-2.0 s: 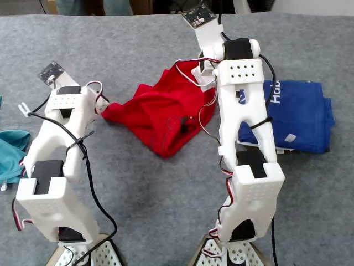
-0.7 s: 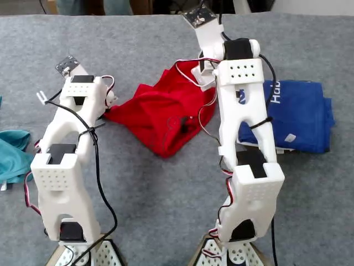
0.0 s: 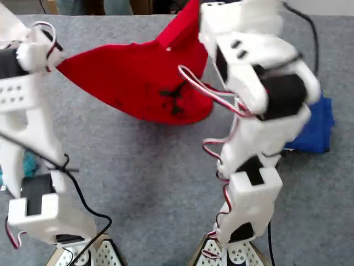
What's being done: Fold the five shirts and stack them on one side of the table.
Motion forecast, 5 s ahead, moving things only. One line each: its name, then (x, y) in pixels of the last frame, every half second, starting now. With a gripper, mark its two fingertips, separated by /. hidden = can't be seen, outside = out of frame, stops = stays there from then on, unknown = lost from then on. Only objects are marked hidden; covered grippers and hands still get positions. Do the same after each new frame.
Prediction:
red shirt: (150, 74) (149, 106) (159, 136) (159, 142) (126, 110) (123, 90) (129, 106) (134, 114) (129, 120) (128, 121) (126, 121)
left gripper: (55, 68)/(59, 63) (16, 82)/(20, 79) (0, 127)/(3, 124) (0, 146)/(3, 142) (0, 86)/(3, 82) (24, 55)/(29, 53) (39, 83)/(44, 80) (66, 131)/(71, 130) (60, 149)/(65, 147) (57, 154)/(62, 152) (54, 158)/(60, 155)
right gripper: (206, 1)/(216, 0) (254, 0)/(267, 0) (296, 7)/(312, 8) (294, 14)/(309, 15) (207, 2)/(218, 0) (166, 1)/(174, 0) (174, 10)/(180, 8) (188, 74)/(193, 73) (198, 121)/(204, 119) (200, 133)/(205, 131) (200, 145)/(208, 142)

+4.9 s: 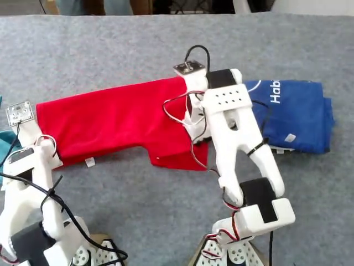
left gripper: (54, 157)/(60, 155) (51, 159)/(63, 155) (35, 157)/(49, 152) (47, 125)/(61, 118) (50, 121)/(63, 114) stops
right gripper: (201, 142)/(206, 140) (199, 156)/(214, 148) (199, 123)/(214, 117) (188, 94)/(202, 90) (187, 95)/(199, 91) (188, 96)/(199, 92) (186, 90)/(198, 84) (184, 147)/(195, 137) (184, 176)/(192, 163) (184, 171)/(188, 166) (182, 145)/(186, 141)

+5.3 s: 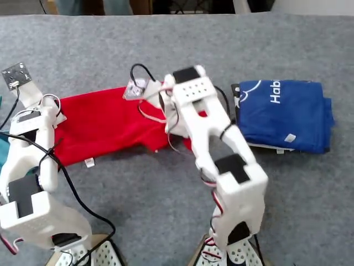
red shirt: (124, 119) (122, 116) (122, 116) (122, 116) (122, 116) (122, 116) (122, 116) (128, 115) (143, 112) (158, 109) (162, 110)
left gripper: (51, 122)/(63, 116) (51, 122)/(63, 116) (51, 122)/(63, 116) (50, 123)/(63, 116) (44, 129)/(60, 123) (39, 136)/(55, 131) (44, 135)/(54, 132) (67, 128)/(74, 126) (118, 113)/(125, 111) (169, 97)/(175, 96) (181, 96)/(191, 95)
right gripper: (181, 130)/(185, 125) (170, 114)/(174, 109) (161, 96)/(166, 91) (160, 94)/(170, 86) (165, 105)/(175, 96) (167, 111)/(178, 101) (172, 115)/(185, 104) (196, 112)/(211, 101) (251, 98)/(267, 91) (306, 84)/(324, 81) (306, 84)/(324, 81)

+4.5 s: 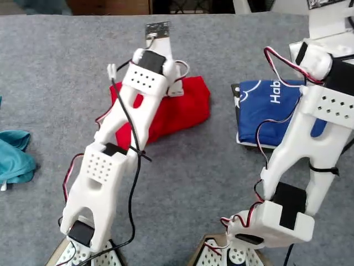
red shirt: (158, 109) (162, 110) (166, 111) (168, 111) (168, 111) (167, 111) (167, 110) (167, 110) (166, 109) stops
left gripper: (169, 97)/(175, 96) (181, 96)/(191, 95) (192, 95)/(206, 94) (157, 94)/(171, 91) (91, 93)/(104, 87) (94, 94)/(107, 88) (114, 95)/(127, 92) (134, 95)/(147, 95) (109, 90)/(122, 87) (84, 84)/(96, 79) (79, 83)/(91, 78)
right gripper: (306, 84)/(324, 81) (306, 84)/(324, 81) (306, 84)/(324, 81) (261, 95)/(277, 92) (184, 115)/(198, 109) (181, 123)/(195, 118) (197, 130)/(211, 124) (212, 136)/(227, 130) (201, 132)/(218, 127) (189, 129)/(208, 125) (189, 122)/(204, 118)

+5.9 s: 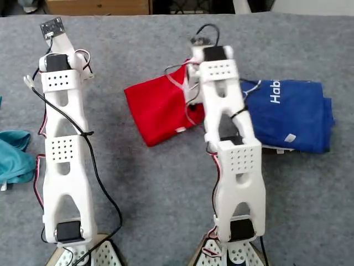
red shirt: (170, 102) (236, 83) (271, 92) (287, 102) stops
teal shirt: (11, 155) (11, 155) (11, 155) (11, 155) (11, 155) (16, 152) (37, 144) (65, 149) (83, 154) (88, 162) (88, 162)
left gripper: (79, 83)/(91, 78) (79, 83)/(91, 78) (79, 83)/(91, 78) (66, 84)/(79, 78) (13, 86)/(28, 78) outside (42, 132)/(49, 131) (78, 154)/(90, 158) (72, 179)/(87, 183) (2, 211)/(17, 207) outside
right gripper: (194, 107)/(201, 105) (252, 88)/(258, 88) (296, 106)/(302, 107) (321, 121)/(332, 122) (307, 96)/(323, 98) (275, 88)/(291, 88) (271, 88)/(288, 88) (264, 89)/(281, 88) (219, 100)/(235, 96) (115, 125)/(129, 115) (82, 156)/(90, 151)

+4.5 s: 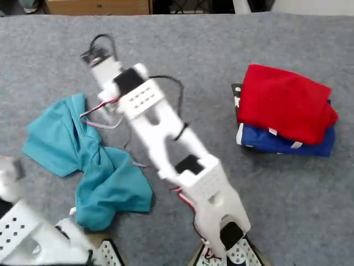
teal shirt: (88, 162) (88, 162) (102, 158) (152, 137) (166, 159) (171, 154) (173, 145) stops
left gripper: (2, 211)/(17, 207) outside outside (38, 180)/(52, 176) (65, 160)/(82, 159) (66, 141)/(82, 137) (63, 138)/(78, 133) (58, 137)/(71, 131) (49, 138)/(62, 131) stops
right gripper: (115, 125)/(129, 115) (82, 156)/(90, 151) (113, 136)/(118, 132) (180, 116)/(186, 115) (196, 153)/(205, 150) (198, 136)/(212, 130) (181, 114)/(195, 107) (161, 122)/(171, 111) (147, 128)/(153, 118) (155, 115)/(160, 108) (162, 105)/(166, 100)

